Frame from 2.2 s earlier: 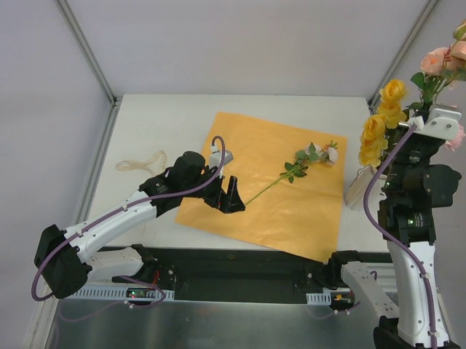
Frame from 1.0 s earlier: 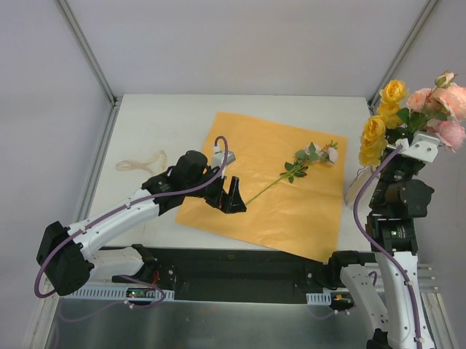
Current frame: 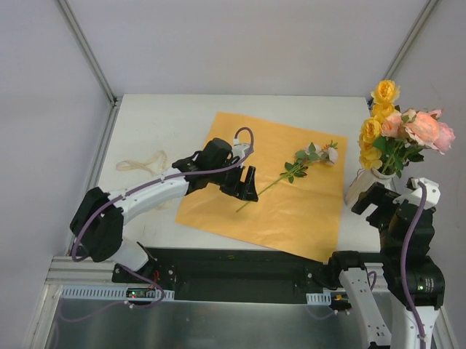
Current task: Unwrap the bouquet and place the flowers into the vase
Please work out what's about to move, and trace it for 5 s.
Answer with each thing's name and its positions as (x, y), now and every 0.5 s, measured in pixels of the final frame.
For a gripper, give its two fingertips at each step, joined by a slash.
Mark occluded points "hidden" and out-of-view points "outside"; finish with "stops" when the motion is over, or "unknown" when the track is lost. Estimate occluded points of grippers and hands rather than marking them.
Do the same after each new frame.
pale pink rose stem: (297, 169) (297, 169) (297, 169) (294, 165) (289, 155) (259, 193) (258, 195) (258, 195) (257, 194) (254, 176) (248, 128)
robot's left gripper: (243, 193)/(258, 198) (263, 179)/(271, 183) (272, 177)/(278, 181) (275, 178)/(276, 178) (275, 158)/(276, 159) (250, 188)/(251, 189) (233, 202)/(238, 204) (210, 206)/(219, 208) (210, 204)/(220, 206) (210, 201)/(220, 203) (207, 195)/(221, 199)
robot's right gripper: (363, 193)/(395, 206) (318, 206)/(343, 211) (312, 202)/(334, 209) (312, 201)/(334, 210) (309, 191)/(326, 205) (283, 181)/(294, 198) (254, 183)/(268, 195) (241, 195)/(251, 204) (243, 201)/(249, 206) (248, 196)/(248, 196) (245, 162)/(245, 162)

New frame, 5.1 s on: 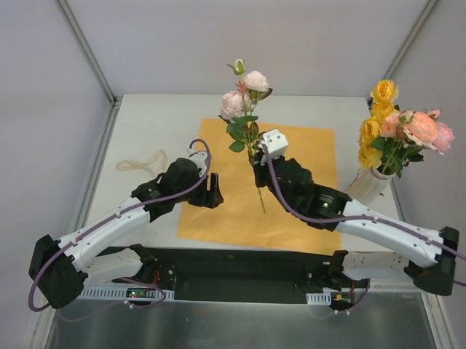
pale pink rose stem: (247, 119) (394, 116) (426, 120) (410, 115) (402, 111) (438, 138) (444, 134) (428, 107) (430, 117) (438, 127) (433, 131)
robot's left gripper: (206, 195)/(222, 199) (209, 197)/(226, 202) (214, 197)/(230, 201) (217, 197)/(234, 202) (220, 196)/(237, 202) (227, 192)/(244, 197) (228, 192)/(245, 196) (230, 192)/(246, 197) (229, 193)/(246, 198) (228, 194)/(244, 200) (227, 195)/(243, 202)
robot's right gripper: (252, 157)/(252, 157) (380, 135)/(380, 135) (406, 149)/(407, 149) (371, 136)/(371, 136) (375, 145)/(376, 145) (406, 158)/(407, 158) (437, 156)/(437, 156) (413, 132)/(414, 132) (413, 139)/(413, 139) (424, 139)/(424, 139) (414, 145)/(414, 145)

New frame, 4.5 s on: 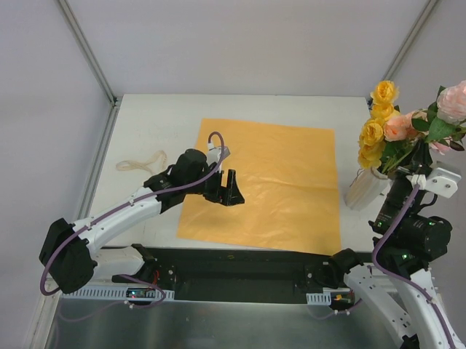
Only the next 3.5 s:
pale pink rose stem: (438, 127) (433, 129) (429, 151) (413, 161) (416, 159) (412, 158) stops
peach rose stem: (407, 140) (407, 140) (407, 139) (405, 139) (407, 140) (415, 135) (425, 131) (425, 131)
yellow rose stem: (377, 132) (377, 132) (377, 131) (377, 131) (389, 134) (420, 135) (438, 135) (442, 138)
bright pink rose stem: (424, 148) (424, 148) (424, 148) (424, 148) (424, 151) (426, 155) (429, 160) (428, 164)
white ribbed vase: (367, 188) (367, 188) (367, 187) (367, 187) (370, 191) (377, 196) stops
robot's left gripper: (228, 194)/(244, 200) (228, 195)/(243, 202) (228, 197)/(243, 204) (230, 196)/(245, 204) (240, 192)/(255, 199) (246, 189)/(260, 196) (251, 188)/(265, 194) (256, 189)/(271, 195)
robot's right gripper: (424, 139)/(424, 139) (415, 143)/(415, 143) (404, 161)/(404, 162) (389, 173)/(389, 174) (388, 180)/(388, 180) (390, 186)/(391, 187) (393, 192)/(397, 194) (396, 190)/(416, 202)

